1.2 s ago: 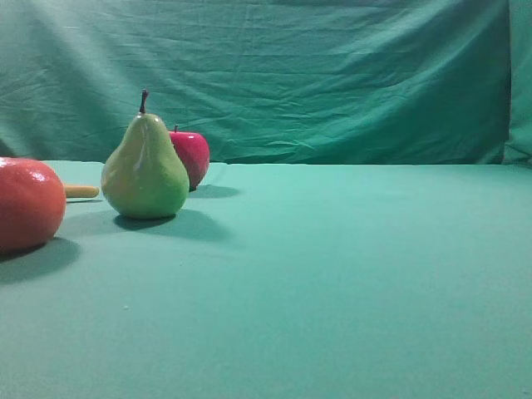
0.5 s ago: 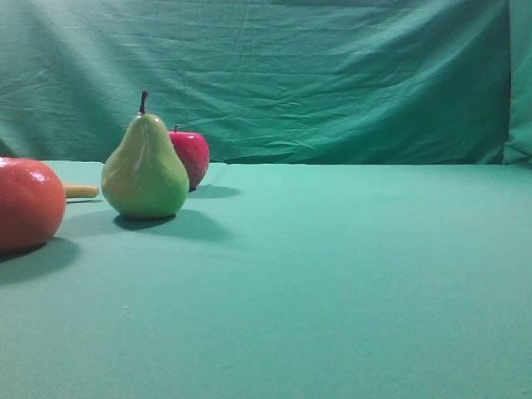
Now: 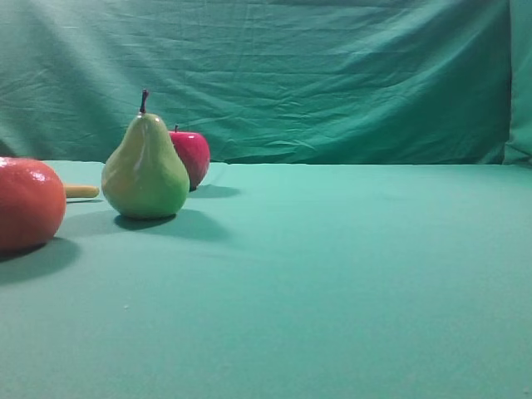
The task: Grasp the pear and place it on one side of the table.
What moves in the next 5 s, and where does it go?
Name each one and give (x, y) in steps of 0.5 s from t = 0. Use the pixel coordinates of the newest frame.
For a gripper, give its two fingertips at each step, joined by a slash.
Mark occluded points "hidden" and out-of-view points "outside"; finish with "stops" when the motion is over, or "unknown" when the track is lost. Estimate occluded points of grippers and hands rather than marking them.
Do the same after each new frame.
green pear: (145, 169) (145, 169) (145, 169) (145, 169) (145, 169) (146, 164) (159, 155) (295, 163) (432, 171) (530, 176) (530, 176)
black robot gripper: outside outside outside outside (101, 86)/(182, 92) (105, 110)/(178, 110) (123, 153)/(181, 142) (262, 160)/(310, 150) (401, 168)/(439, 159) (491, 162)/(530, 156) (473, 139)/(530, 140)

